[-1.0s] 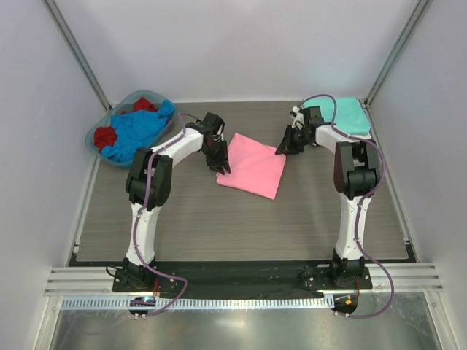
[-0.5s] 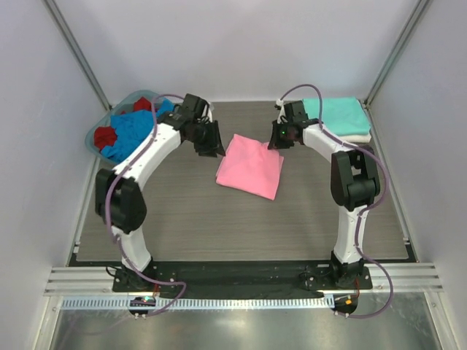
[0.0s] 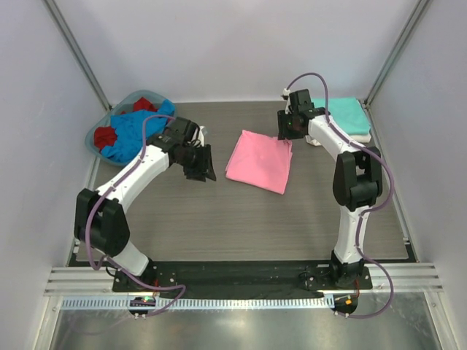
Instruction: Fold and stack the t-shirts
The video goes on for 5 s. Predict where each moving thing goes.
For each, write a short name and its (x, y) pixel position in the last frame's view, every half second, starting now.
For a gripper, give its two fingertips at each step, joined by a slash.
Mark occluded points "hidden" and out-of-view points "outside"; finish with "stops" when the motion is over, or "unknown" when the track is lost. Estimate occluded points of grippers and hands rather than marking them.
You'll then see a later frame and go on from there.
folded pink t-shirt: (260, 161) (261, 162) (260, 162) (259, 162) (256, 161) (252, 162) (272, 153) (305, 136) (329, 114) (333, 115) (335, 119)
robot's left gripper: (207, 180)/(216, 179) (231, 170)/(238, 168) (230, 171)/(235, 170) (228, 171)/(233, 170) (228, 171)/(233, 170) (215, 156)/(222, 155) (210, 171)/(217, 170) (212, 179)/(219, 178) (214, 180)/(221, 179) stops
robot's right gripper: (279, 138)/(288, 137) (286, 143)/(299, 144) (281, 153)/(294, 160) (279, 152)/(290, 157) (283, 155)/(283, 155) (267, 149)/(268, 149) (303, 133)/(303, 133) (320, 113)/(321, 112) (344, 87)/(345, 87) (351, 89)/(352, 89) (349, 89)/(362, 86)

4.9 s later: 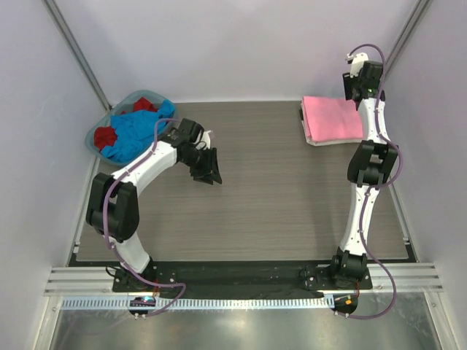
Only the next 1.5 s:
robot's left gripper: (215, 183)/(222, 182) (216, 180)/(223, 179) (208, 157)/(217, 157) (196, 170)/(214, 170)
robot's right gripper: (350, 90)/(361, 87) (344, 92)/(369, 93) (325, 120)/(349, 130) (314, 157)/(334, 167)

